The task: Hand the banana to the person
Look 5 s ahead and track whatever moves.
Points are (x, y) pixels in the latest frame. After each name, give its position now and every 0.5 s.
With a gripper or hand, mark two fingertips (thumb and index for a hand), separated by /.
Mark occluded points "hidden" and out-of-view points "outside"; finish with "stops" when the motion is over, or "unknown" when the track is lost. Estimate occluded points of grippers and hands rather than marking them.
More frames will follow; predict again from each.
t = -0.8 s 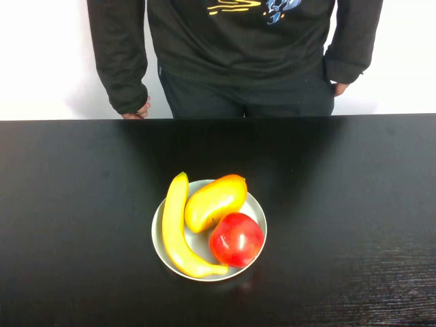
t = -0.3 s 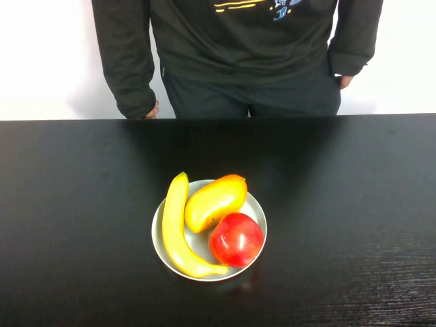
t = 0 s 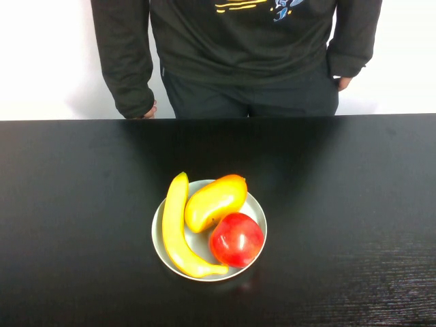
yellow banana: (178, 232) (178, 232) (178, 232) (178, 232) (178, 232) (178, 232) (178, 232) (179, 233) (179, 236) (175, 232) (152, 210)
pale round bowl: (209, 230) (209, 230) (209, 230) (209, 230) (209, 230) (209, 230) (209, 230) (209, 231) (207, 238) (206, 243) (206, 243)
yellow-orange mango: (215, 202) (215, 202) (215, 202) (215, 202) (215, 202) (215, 202) (216, 202) (217, 202) (224, 209) (226, 215) (224, 216)
red apple: (236, 240) (236, 240) (236, 240) (236, 240) (236, 240) (236, 240) (236, 240) (236, 240) (233, 249) (229, 258) (226, 259)
human hand on the left: (154, 111)/(148, 121) (154, 111)/(147, 121) (152, 112)/(146, 122) (153, 111)/(147, 121) (155, 110)/(148, 120) (156, 110)/(149, 120) (158, 110)/(151, 120) (158, 110)/(152, 120) (159, 110)/(152, 120) (159, 110)/(153, 120) (160, 121)/(181, 143)
robot's left gripper: outside outside outside outside (85, 251)/(85, 251) (173, 237)/(184, 240) (161, 239)/(187, 246) (165, 233)/(190, 241) (167, 240)/(191, 247) (168, 241)/(185, 245) (130, 214)/(149, 219)

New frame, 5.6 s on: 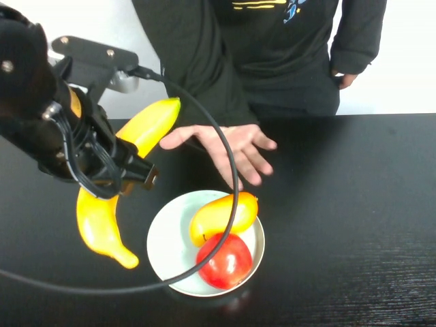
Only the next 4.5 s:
yellow banana: (114, 174) (142, 142) (229, 126) (228, 140) (223, 139) (223, 137) (222, 136) (220, 136) (215, 136) (213, 136)
human hand on the left: (161, 144)/(239, 189) (160, 136)/(228, 196) (178, 110)/(229, 184) (191, 130)/(221, 169) (206, 138)/(221, 152) (210, 139)/(224, 147) (208, 138)/(222, 146) (206, 139)/(220, 146) (202, 139)/(216, 146) (199, 138)/(213, 146)
robot's left gripper: (99, 173)/(121, 183) (128, 137)/(147, 152) (220, 123)/(232, 139) (217, 130)/(232, 152) (176, 88)/(198, 117) (75, 178)/(76, 179) (73, 197)/(74, 198) (27, 157)/(28, 157) outside outside

